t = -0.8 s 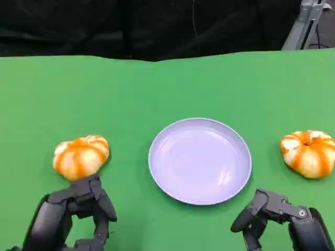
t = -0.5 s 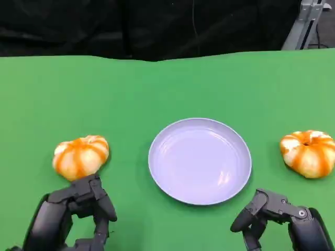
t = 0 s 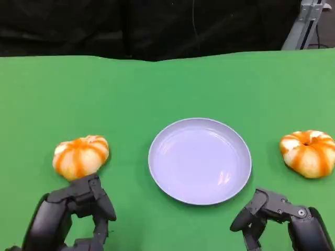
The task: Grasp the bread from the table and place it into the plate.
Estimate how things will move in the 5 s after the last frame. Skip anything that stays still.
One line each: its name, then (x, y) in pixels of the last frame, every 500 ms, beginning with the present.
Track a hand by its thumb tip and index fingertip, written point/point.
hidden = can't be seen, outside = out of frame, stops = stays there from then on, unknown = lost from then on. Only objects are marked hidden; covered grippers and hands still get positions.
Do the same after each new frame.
orange-striped round bread: (81, 157) (81, 157) (81, 157) (81, 157) (84, 157) (103, 149) (132, 130) (173, 129) (199, 142) (189, 156) (187, 159)
left robot hand: (98, 208)/(113, 219) (90, 197)/(103, 180) (82, 186)/(92, 142) (81, 177)/(89, 132) (87, 172)/(93, 140) (103, 167)/(110, 140) (129, 150)/(139, 122) (166, 150)/(179, 120) (190, 159)/(210, 126) (192, 162)/(209, 112) (180, 167)/(191, 105)
right robot hand: (247, 223)/(232, 229) (244, 222)/(230, 228) (242, 222)/(227, 227) (241, 222)/(226, 227) (241, 222)/(226, 226) (241, 222)/(226, 227) (241, 222)/(225, 228) stops

